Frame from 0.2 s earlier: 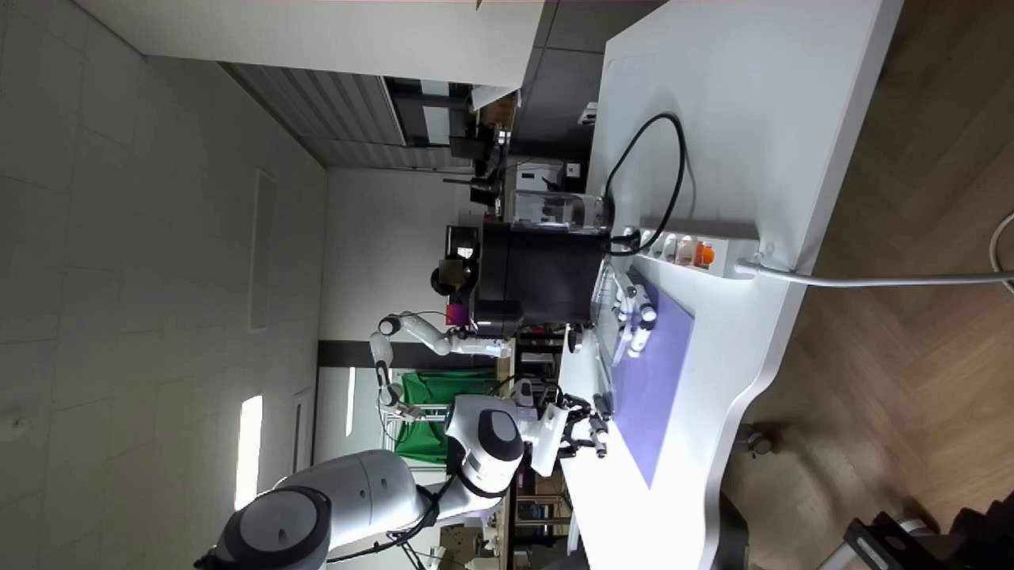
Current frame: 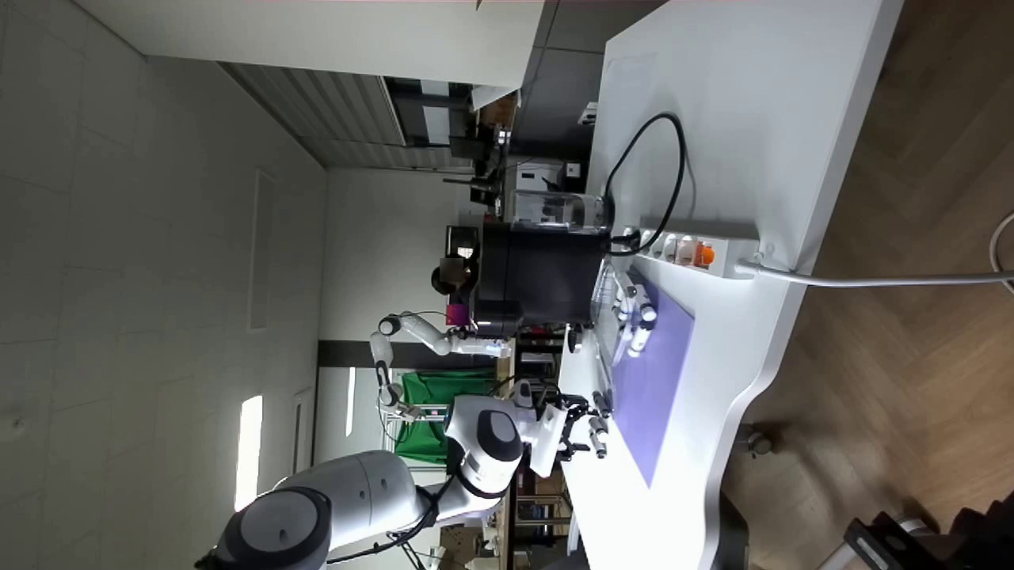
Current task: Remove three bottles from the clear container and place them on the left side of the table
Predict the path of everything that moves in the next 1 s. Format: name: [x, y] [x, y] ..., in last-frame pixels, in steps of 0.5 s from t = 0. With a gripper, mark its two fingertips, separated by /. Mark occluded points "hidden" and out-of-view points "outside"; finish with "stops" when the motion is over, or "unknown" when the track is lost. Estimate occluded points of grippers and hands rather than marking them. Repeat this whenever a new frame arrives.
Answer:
gripper: [598, 414]/[589, 445] [581, 424]/[567, 459] [545, 413]/[532, 448]

